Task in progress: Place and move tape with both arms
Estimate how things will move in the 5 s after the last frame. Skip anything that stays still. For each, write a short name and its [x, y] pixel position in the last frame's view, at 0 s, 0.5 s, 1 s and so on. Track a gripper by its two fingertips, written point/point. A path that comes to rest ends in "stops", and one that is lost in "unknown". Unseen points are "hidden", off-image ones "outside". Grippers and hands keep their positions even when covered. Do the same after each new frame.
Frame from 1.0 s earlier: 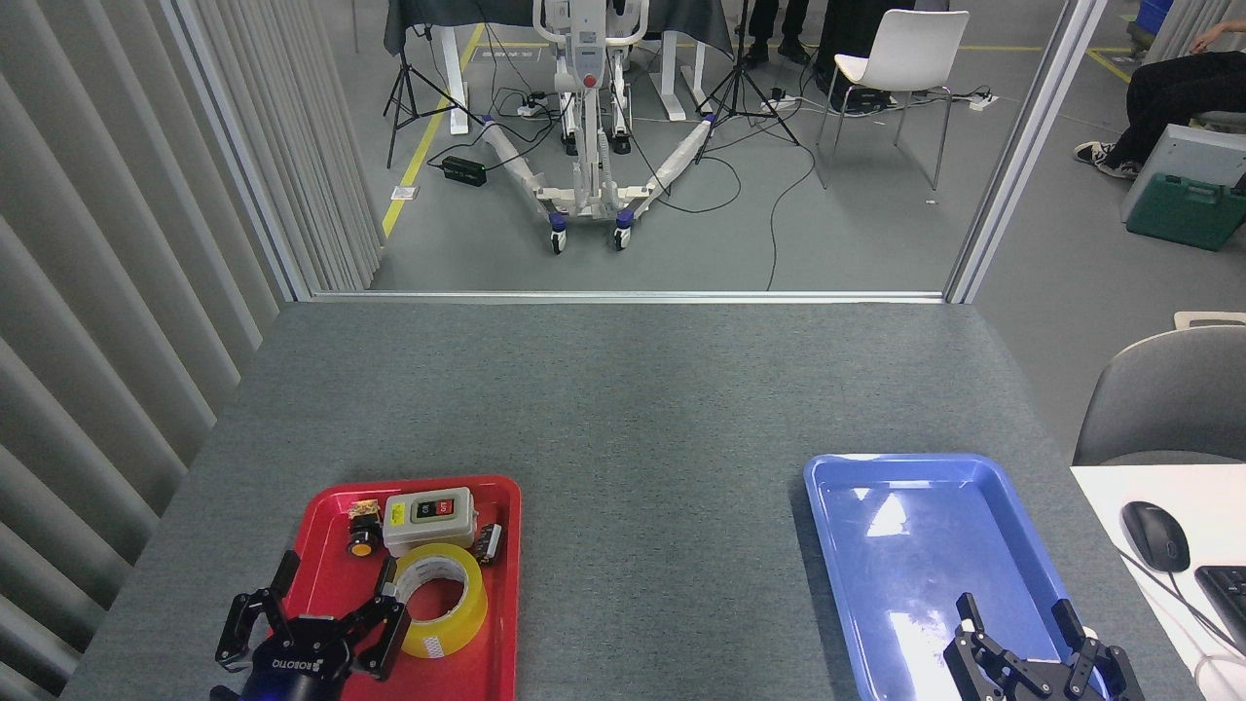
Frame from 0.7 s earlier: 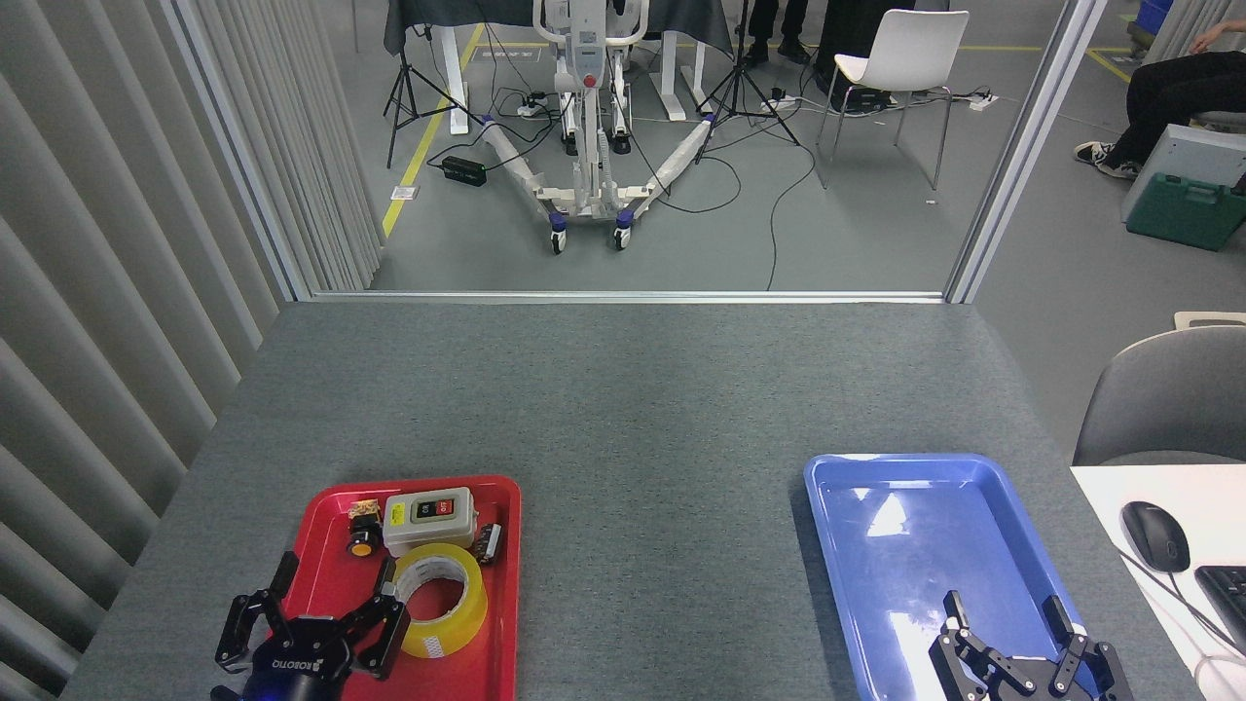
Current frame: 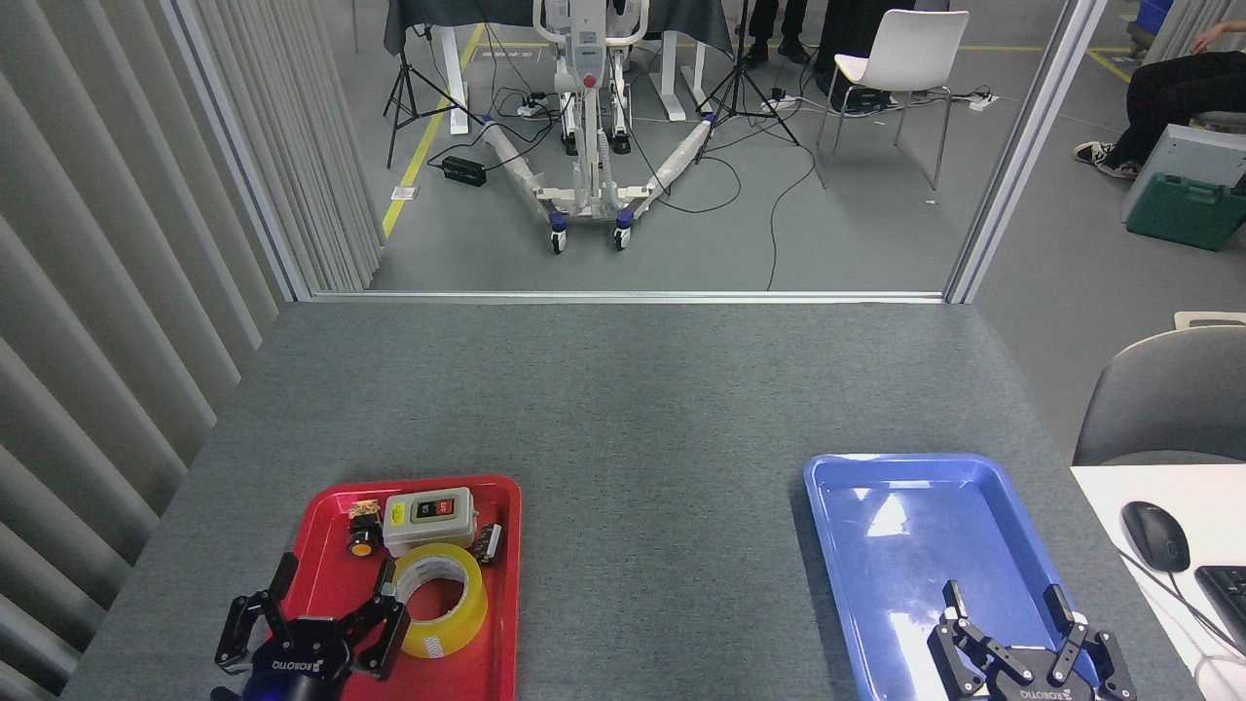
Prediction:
yellow tape roll: [434, 600] [434, 600] [434, 600] [434, 600] [434, 600] [434, 600] [434, 600] [434, 600] [430, 614] [486, 554] [596, 443]
robot's left gripper: [292, 550]/[382, 552] [304, 597]/[388, 595] [336, 547]/[406, 533] [347, 512]/[417, 517] [348, 545]/[416, 553] [349, 569]/[414, 575] [361, 576]/[418, 582] [373, 585]/[418, 594] [400, 606]/[400, 606] [425, 542]/[425, 542] [592, 423]/[592, 423]
robot's right gripper: [1046, 584]/[952, 582] [1039, 586]/[946, 584] [1039, 586]/[946, 584] [1031, 582]/[939, 583] [1034, 581]/[942, 581] [1044, 581]/[951, 579] [1040, 588]/[948, 584] [1041, 584]/[949, 581] [1037, 583]/[945, 581] [1022, 580]/[932, 581] [971, 572]/[889, 595]

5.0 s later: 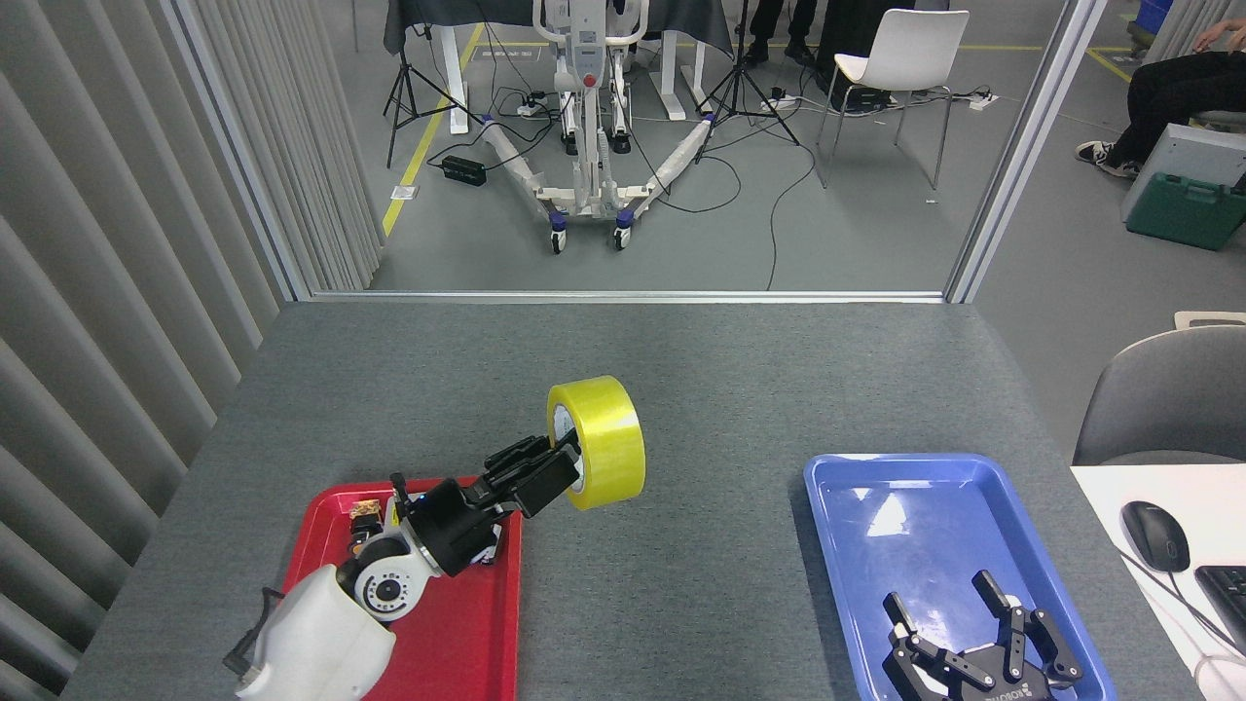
yellow tape roll: [596, 442] [720, 541] [762, 567] [791, 593] [798, 605] [824, 611] [902, 604] [987, 589] [1026, 562] [984, 561] [979, 564]
robot's left gripper: [591, 423]/[591, 423] [719, 530]/[719, 530] [758, 548]/[758, 548] [787, 575]/[787, 575] [792, 586]/[792, 586] [758, 580]/[782, 590] [699, 537]/[722, 539] [496, 436]/[510, 432] [346, 502]/[410, 502] [277, 537]/[358, 528] [292, 554]/[372, 547]
robot's right gripper: [971, 572]/[889, 595] [940, 581]/[871, 630] [916, 590]/[856, 648] [851, 581]/[796, 648] [817, 595]/[768, 663] [784, 625]/[784, 625] [824, 621]/[824, 621] [926, 580]/[926, 580] [970, 553]/[966, 554] [986, 554]/[913, 563] [1047, 541]/[966, 547]

